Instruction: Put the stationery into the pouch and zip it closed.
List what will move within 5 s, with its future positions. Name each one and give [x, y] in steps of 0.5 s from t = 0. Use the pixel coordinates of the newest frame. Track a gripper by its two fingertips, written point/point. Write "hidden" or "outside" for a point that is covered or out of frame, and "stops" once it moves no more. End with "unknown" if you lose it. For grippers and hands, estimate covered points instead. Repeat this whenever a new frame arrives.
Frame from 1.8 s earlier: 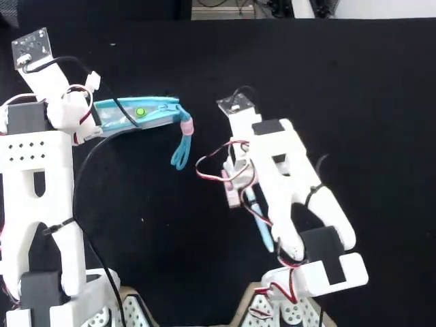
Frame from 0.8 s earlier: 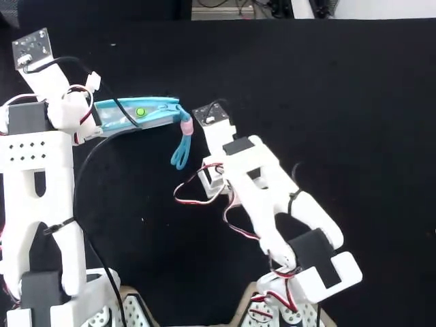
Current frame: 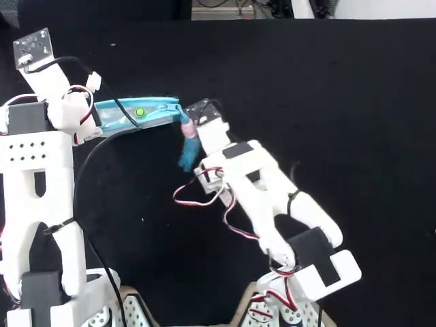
pink eraser: [230, 188] [230, 193] [228, 194] [228, 201] [232, 219] [233, 223] [234, 216] hidden [180, 135] [157, 111] [140, 108]
right gripper: [221, 191]/[238, 183] [223, 194]/[238, 186] [220, 197]/[236, 188] [221, 206]/[235, 199] [224, 220]/[237, 212] [221, 219]/[234, 210] [221, 208]/[234, 199] [205, 172]/[219, 162] [164, 131]/[181, 117] [144, 109]/[160, 95] [127, 104]/[142, 91]

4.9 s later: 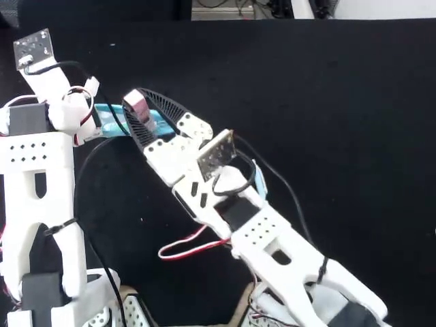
pink eraser: [138, 106] [151, 116] [170, 126] [206, 154] [239, 199] [242, 218] [241, 220] [245, 212] [227, 177] [176, 142] [155, 129]
right gripper: [124, 102]/[139, 89] [138, 112]/[153, 99] [157, 121]/[173, 109] [194, 148]/[209, 138] [228, 191]/[242, 184] [230, 208]/[243, 202] [229, 210]/[243, 204] [232, 201]/[246, 195] [214, 169]/[229, 162] [163, 140]/[180, 128] [142, 126]/[159, 114]

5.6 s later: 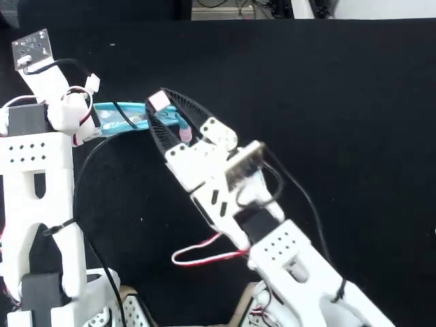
pink eraser: [159, 103] [139, 106] [136, 108] [137, 112] [142, 118] [142, 123] [140, 124] [137, 123] stops
right gripper: [147, 101]/[163, 89] [126, 104]/[142, 91] [122, 107]/[137, 94] [124, 112]/[139, 98] [129, 118]/[144, 104] [130, 123]/[145, 110] [128, 127]/[150, 110] [129, 129]/[156, 108] [195, 109]/[211, 99] [244, 113]/[253, 110] [246, 141]/[259, 137]

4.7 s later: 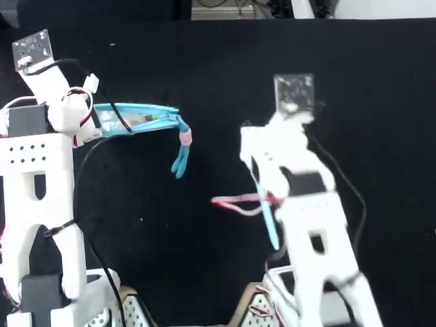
light blue pen: [264, 204] [264, 204] [264, 204] [265, 204] [265, 204] [265, 204] [264, 199] [258, 197] [255, 197] [263, 193] [257, 178]
right gripper: [248, 125]/[258, 123] [246, 149]/[260, 146] [248, 165]/[263, 161] [253, 169]/[268, 165] [252, 171]/[266, 167] [253, 174]/[263, 171] [253, 169]/[261, 166] [244, 167]/[253, 164] [239, 168]/[248, 165] [246, 164]/[255, 161] [242, 150]/[252, 146]

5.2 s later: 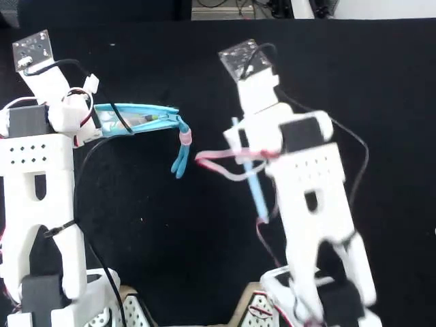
light blue pen: [250, 170] [201, 135] [169, 121] [150, 117] [139, 115] [129, 113] [133, 119] [138, 119] [138, 114] [136, 115] [134, 116]
right gripper: [236, 142]/[246, 138] [190, 125]/[207, 113] [164, 116]/[181, 102] [149, 113]/[163, 98] [129, 113]/[142, 100] [118, 114]/[130, 102] [124, 120]/[137, 109] [132, 120]/[146, 109] [139, 113]/[154, 104] [152, 114]/[164, 107] [165, 114]/[174, 109]

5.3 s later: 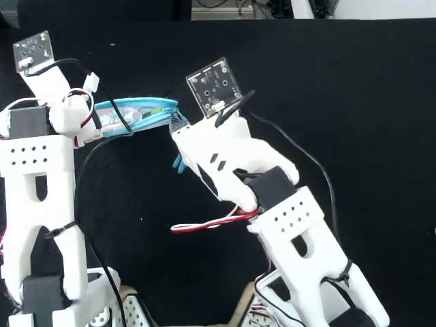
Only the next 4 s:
blue zipper pouch: [134, 118] [128, 121] [127, 121] [125, 119] [126, 120] [126, 123] stops
light blue pen: [133, 117] [128, 119] [126, 117] [124, 115] [124, 117] [125, 121] [126, 126] stops
green-capped marker: [139, 117] [136, 119] hidden hidden hidden hidden hidden hidden [131, 127]
left gripper: [96, 130]/[94, 124] [88, 133]/[86, 127] [86, 129]/[84, 123] [83, 126]/[81, 119] [84, 127]/[82, 121] [87, 130]/[84, 124] [89, 133]/[87, 127] stops
right gripper: [172, 114]/[181, 111] [173, 124]/[181, 121] [176, 127]/[182, 124] [172, 121]/[178, 118] [157, 105]/[164, 102] [151, 115]/[157, 111] [144, 124]/[151, 120] [139, 128]/[145, 124] [136, 127]/[143, 123]

